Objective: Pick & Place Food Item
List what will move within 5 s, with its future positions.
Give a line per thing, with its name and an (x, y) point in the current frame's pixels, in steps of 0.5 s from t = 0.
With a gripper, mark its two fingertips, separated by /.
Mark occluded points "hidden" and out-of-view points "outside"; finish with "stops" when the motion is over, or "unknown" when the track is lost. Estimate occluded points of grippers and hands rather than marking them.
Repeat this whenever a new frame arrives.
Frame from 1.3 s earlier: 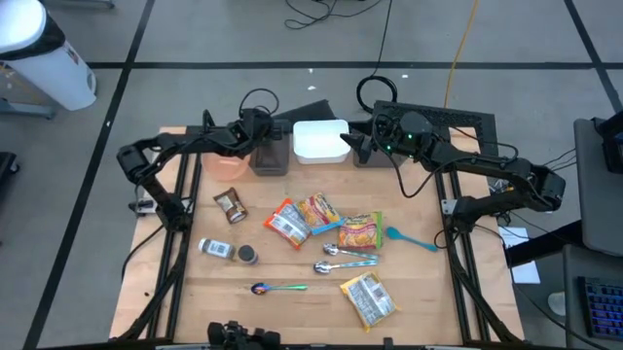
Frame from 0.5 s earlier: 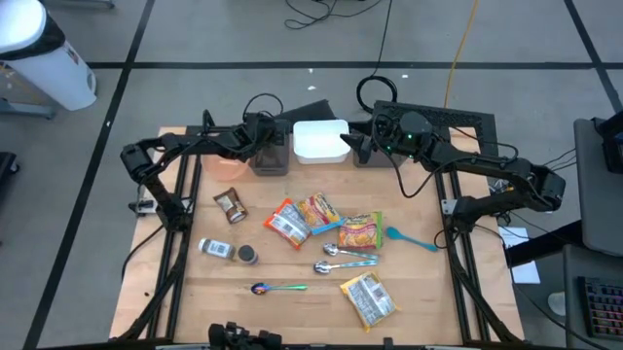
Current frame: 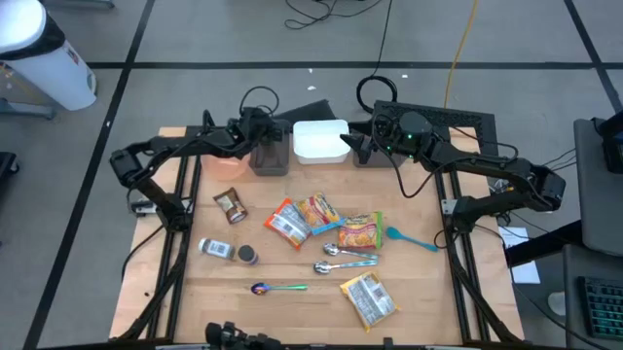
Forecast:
robot's left gripper: (257, 119)/(272, 121) (254, 101)/(267, 104) (250, 142)/(255, 150) (235, 181)/(240, 191) (223, 192)/(230, 195) (232, 193)/(241, 194) (268, 192)/(273, 195) (279, 191)/(281, 197) (282, 178)/(285, 184) (284, 185)/(287, 189) (283, 188)/(287, 192)
robot's right gripper: (340, 134)/(347, 124) (340, 134)/(347, 124) (341, 134)/(347, 125) (334, 149)/(339, 141) (325, 168)/(330, 158) (326, 179)/(327, 167) (326, 187)/(326, 171) (329, 202)/(328, 182) (334, 230)/(332, 211) (325, 238)/(324, 221) (322, 226)/(323, 213)

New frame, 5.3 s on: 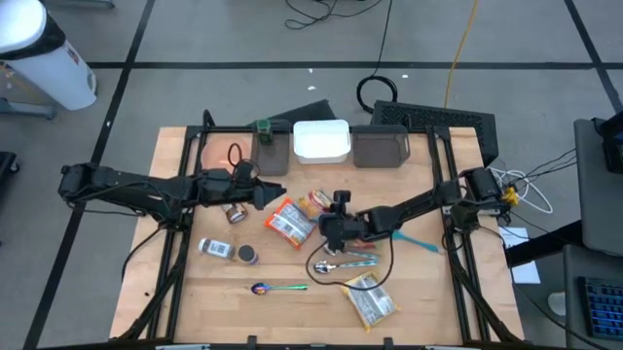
noodle packet with blue edge: (320, 209) (320, 209) (320, 209) (320, 207) (320, 205) (319, 203) (324, 196) (326, 201) (327, 202) (326, 210) (317, 220)
robot's left gripper: (283, 186)/(287, 190) (281, 183)/(286, 186) (280, 184)/(286, 188) (279, 185)/(285, 189) (282, 182)/(287, 187) (301, 178)/(307, 190) (313, 180)/(318, 195) (310, 178)/(315, 192) (307, 180)/(313, 194) (306, 182)/(312, 196) (308, 205)/(311, 220)
robot's right gripper: (322, 216)/(323, 209) (322, 212)/(322, 212) (322, 206)/(322, 206) (328, 194)/(328, 194) (332, 192)/(332, 192) (326, 194)/(326, 194) (328, 186)/(328, 186) (331, 192)/(331, 192) (329, 198)/(329, 198) (325, 213)/(325, 213) (319, 215)/(319, 215)

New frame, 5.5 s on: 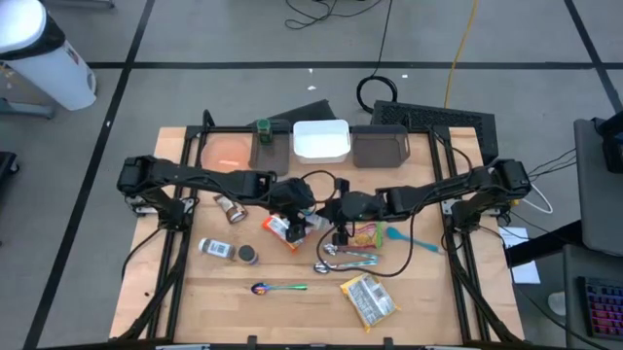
noodle packet with blue edge: (317, 220) (317, 220) (320, 218) (323, 215) (326, 211) (329, 206) (327, 209) (325, 211) (335, 189) (348, 158) (369, 134)
robot's left gripper: (309, 210)/(312, 225) (313, 215)/(314, 218) (314, 213)/(314, 214) (321, 207)/(321, 207) (329, 196)/(329, 196) (326, 200)/(326, 200) (328, 202)/(328, 202) (327, 202)/(327, 202) (326, 187)/(327, 190) (320, 149)/(323, 156) (325, 140)/(329, 148)
robot's right gripper: (315, 213)/(315, 213) (316, 214)/(316, 214) (319, 213)/(319, 211) (328, 208)/(328, 194) (330, 207)/(330, 195) (331, 202)/(331, 194) (332, 200)/(332, 192) (333, 200)/(333, 200) (336, 192)/(336, 192) (354, 154)/(354, 154) (383, 125)/(383, 125)

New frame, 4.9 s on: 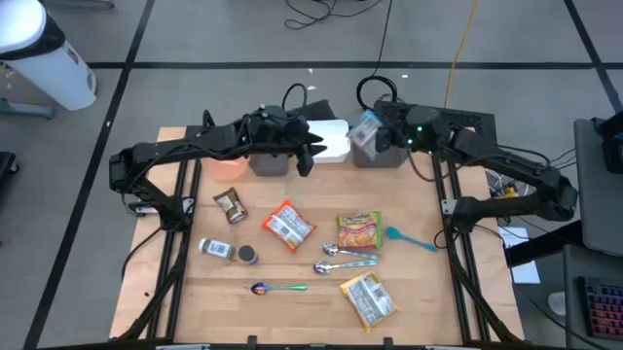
noodle packet with blue edge: (367, 134) (384, 136) (391, 138) (398, 139) (400, 139) (400, 138) (400, 137) (400, 137) (400, 139) stops
robot's right gripper: (380, 127)/(380, 127) (393, 128)/(393, 128) (396, 131)/(396, 131) (401, 133)/(401, 133) (404, 132)/(404, 132) (403, 131)/(403, 131) (402, 128)/(402, 128) (405, 129)/(405, 129) (405, 135)/(405, 135) (407, 134)/(407, 134) (401, 135)/(401, 135)

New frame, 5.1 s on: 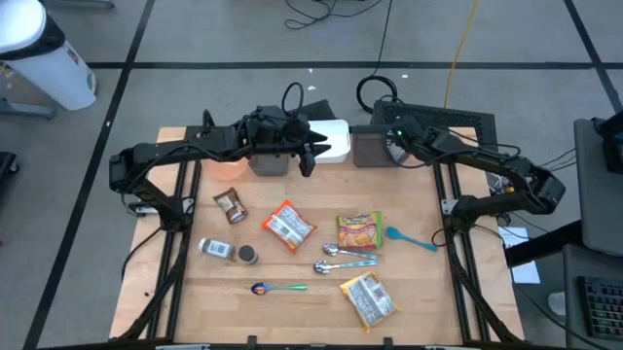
robot's right gripper: (401, 135)/(401, 135) (402, 134)/(402, 134) (402, 134)/(402, 134) (400, 134)/(403, 135) (399, 131)/(406, 132) (390, 117)/(396, 117) (375, 112)/(380, 111) (374, 111)/(378, 110) (374, 111)/(378, 110) (366, 122)/(369, 120) (354, 145)/(355, 141)

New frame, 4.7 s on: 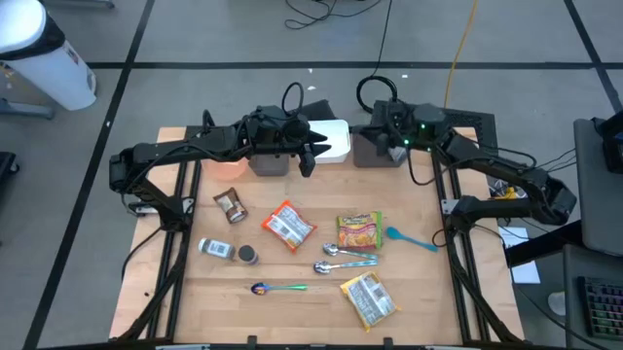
robot's left gripper: (328, 139)/(331, 146) (328, 138)/(331, 146) (328, 139)/(331, 146) (328, 138)/(331, 146) (328, 138)/(331, 146) (328, 139)/(331, 146) (328, 139)/(331, 146) (329, 137)/(333, 144) (333, 129)/(337, 135) (334, 123)/(337, 130) (308, 140)/(309, 146)
robot's right gripper: (359, 133)/(361, 131) (353, 147)/(354, 143) (353, 147)/(354, 143) (350, 156)/(351, 152) (345, 174)/(345, 169) (344, 176)/(344, 171) (344, 177)/(344, 172) (344, 176)/(344, 171) (344, 173)/(345, 168) stops

